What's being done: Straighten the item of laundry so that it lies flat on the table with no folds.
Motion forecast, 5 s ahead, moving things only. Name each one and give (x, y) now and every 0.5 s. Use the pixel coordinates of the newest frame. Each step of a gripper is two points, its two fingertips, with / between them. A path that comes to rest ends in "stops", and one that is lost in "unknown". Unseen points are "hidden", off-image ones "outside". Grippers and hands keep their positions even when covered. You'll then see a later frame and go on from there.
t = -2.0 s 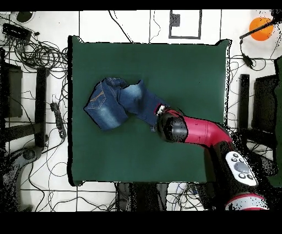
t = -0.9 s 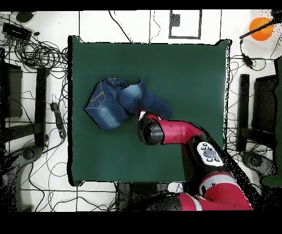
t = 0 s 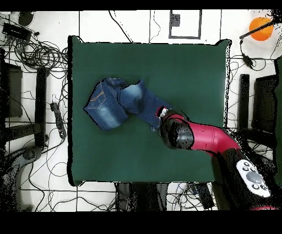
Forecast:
gripper: (165, 108)/(173, 112) (162, 106)/(170, 109) (156, 108)/(164, 111) (158, 111)/(166, 114) (158, 112)/(166, 115) (160, 112)/(168, 115) (167, 114)/(175, 118) (164, 117)/(171, 120) (152, 120)/(159, 123) stops

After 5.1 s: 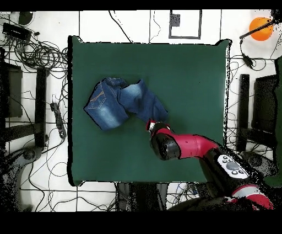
blue denim jeans: (125, 104) (125, 104) (125, 104) (125, 104) (126, 105) (128, 106) (132, 107) (134, 107) (136, 107) (139, 109) (144, 112)
gripper: (152, 120)/(159, 122) (152, 120)/(159, 122) (152, 120)/(159, 122) (156, 121)/(156, 121) (157, 121)/(157, 121) (165, 127)/(165, 127) (174, 126)/(174, 126) (177, 123)/(177, 123) (181, 123)/(181, 123) (191, 123)/(191, 123) (197, 129)/(197, 129)

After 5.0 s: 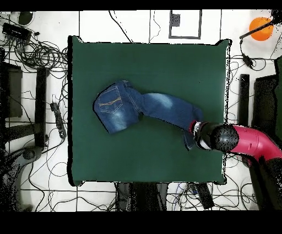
blue denim jeans: (144, 112) (144, 112) (144, 113) (148, 114) (152, 115) (152, 114) (151, 111) (151, 111) (151, 111) stops
gripper: (197, 129)/(197, 129) (197, 130)/(197, 130) (197, 132)/(197, 132) (202, 134)/(202, 134) (209, 134)/(209, 134) (207, 132)/(207, 132) (199, 122)/(199, 122) (198, 122)/(198, 122) (200, 123)/(200, 123) (196, 125)/(197, 125) (193, 126)/(201, 126)

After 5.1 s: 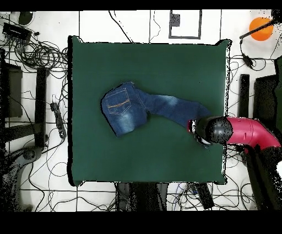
gripper: (193, 126)/(202, 126) (193, 126)/(202, 127) (181, 120)/(190, 120) (172, 119)/(180, 118) (171, 117)/(180, 117) (167, 106)/(176, 106) (160, 96)/(169, 96) (158, 92)/(167, 93) (152, 91)/(162, 91) (143, 91)/(153, 92) (147, 91)/(156, 92)

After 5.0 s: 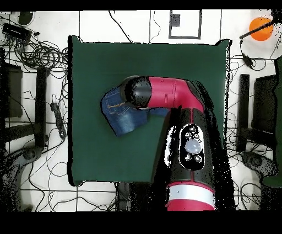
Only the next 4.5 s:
gripper: (147, 91)/(156, 92) (149, 95)/(159, 97) (140, 102)/(149, 103) (130, 101)/(139, 103) (131, 100)/(140, 102) (137, 100)/(146, 102) (150, 100)/(158, 103) (150, 99)/(159, 102) (143, 96)/(152, 99) (161, 92)/(170, 96)

